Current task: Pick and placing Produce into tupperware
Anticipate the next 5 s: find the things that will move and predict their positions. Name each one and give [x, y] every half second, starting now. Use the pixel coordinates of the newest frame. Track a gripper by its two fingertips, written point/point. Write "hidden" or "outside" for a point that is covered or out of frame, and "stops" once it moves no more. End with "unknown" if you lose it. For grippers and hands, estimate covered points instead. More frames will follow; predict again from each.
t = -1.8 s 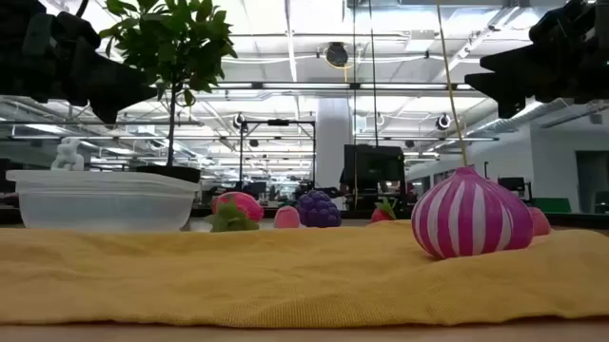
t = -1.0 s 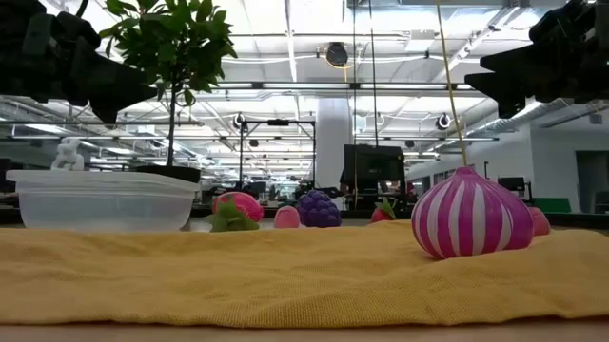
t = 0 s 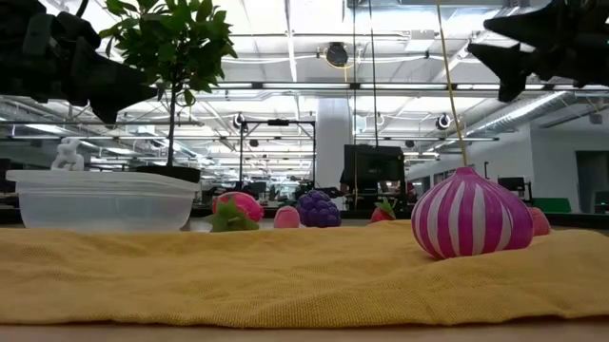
robot's left gripper: [158, 94]/[149, 81] [159, 88]/[151, 75] [153, 52]/[142, 32] [148, 36]/[148, 27] [167, 60]/[167, 50] outside outside outside outside outside outside
robot's right gripper: [478, 38]/[465, 58] [488, 4]/[472, 30] outside outside outside outside [314, 15]/[307, 25] outside/[284, 7] [293, 9]/[292, 24] [305, 7]/[300, 21] outside/[340, 4]

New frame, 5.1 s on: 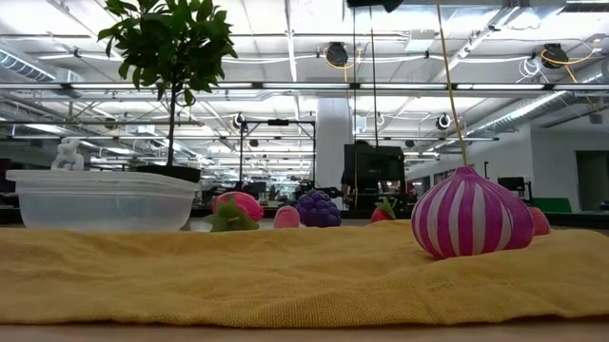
pink toy dragon fruit: [237, 209] [237, 209] [237, 209] [237, 209] [237, 209] [237, 209] [237, 209] [237, 209] [238, 209] [239, 208] [249, 209]
robot's right gripper: outside/[350, 1] outside/[323, 13] [277, 36]/[275, 53] [243, 54]/[245, 72] [234, 104]/[238, 117] [218, 104]/[220, 115] [210, 148]/[217, 155] [218, 154]/[229, 163] [222, 158]/[235, 168] [223, 185]/[237, 192] [233, 192]/[247, 198]

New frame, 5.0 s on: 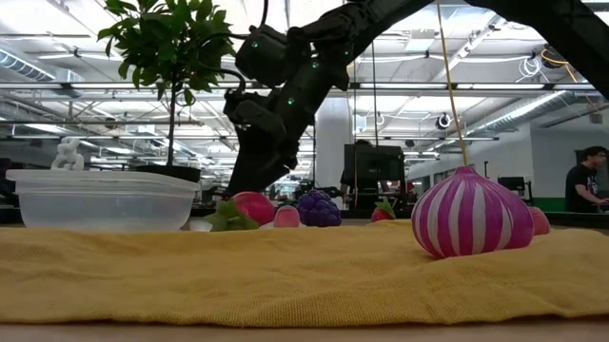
pink toy dragon fruit: [249, 209] [254, 210] [254, 210] [254, 210] [254, 206] [254, 189] [254, 126] [261, 50] [269, 24] [275, 23] [287, 20]
robot's right gripper: [233, 192]/[247, 198] [246, 209]/[260, 211] [246, 209]/[258, 210] [249, 209]/[258, 210] [249, 208]/[258, 209] [248, 187]/[257, 191] [244, 114]/[252, 125] [255, 24]/[259, 45] [269, 14]/[271, 37] [269, 12]/[270, 34] [289, 8]/[287, 30]

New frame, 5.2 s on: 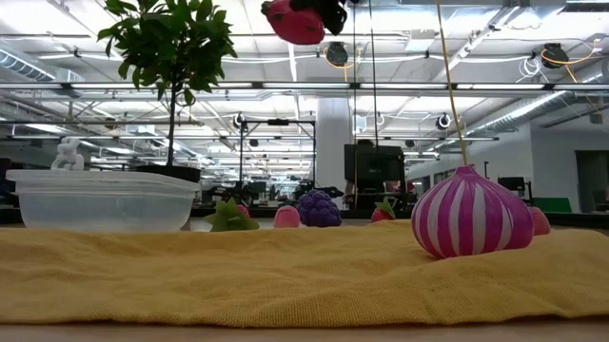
pink toy dragon fruit: [294, 20] [292, 19] [289, 16] [288, 15] [282, 8] [282, 4] [282, 2] [282, 1] [282, 0] [283, 1] [276, 3]
robot's left gripper: outside [184, 5]/[185, 2] [182, 36]/[184, 34] [153, 12]/[154, 8] [139, 24]/[140, 21] [146, 10]/[147, 6] [157, 37]/[158, 33] [190, 34]/[190, 29] [199, 15]/[198, 10] [222, 11]/[220, 5] [225, 5]/outside
robot's right gripper: [291, 9]/[289, 31] [289, 7]/[287, 29] [286, 4]/[285, 27] [286, 5]/[285, 27] outside/[277, 19] outside/[272, 5] outside/[272, 3] outside/[271, 2] outside outside outside/[265, 6]

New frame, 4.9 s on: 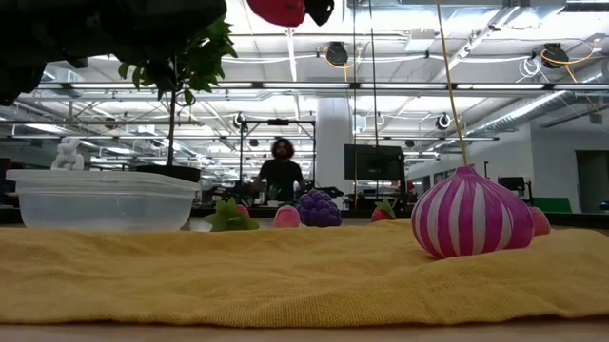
pink toy dragon fruit: [276, 4] [275, 0] [274, 0] [268, 1] [266, 0] [264, 0] [263, 0] [261, 0] [251, 0] stops
robot's left gripper: [225, 4]/outside [234, 22]/outside [251, 27]/outside [254, 16]/outside [270, 19]/outside [268, 11]/outside [269, 11]/outside [269, 11]/outside [273, 3]/outside outside outside
robot's right gripper: outside/[266, 7] outside outside outside outside outside outside outside outside stops

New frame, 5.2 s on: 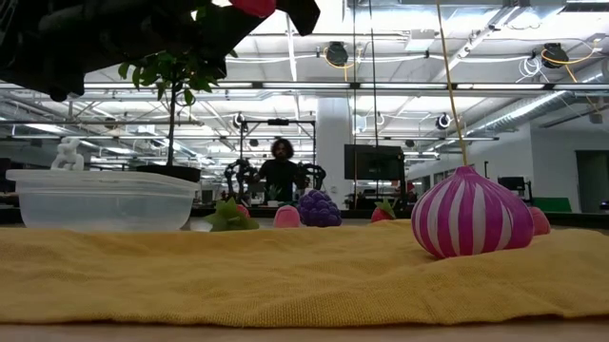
pink toy dragon fruit: [250, 0] [250, 0] [250, 0] [250, 0] [250, 0] [251, 0] [254, 0] [254, 0] [253, 0] [224, 3] [176, 8]
robot's left gripper: outside outside outside outside outside outside outside outside outside [269, 5]/outside [210, 7]/outside
robot's right gripper: outside outside outside outside outside outside outside outside/[240, 8] outside outside outside

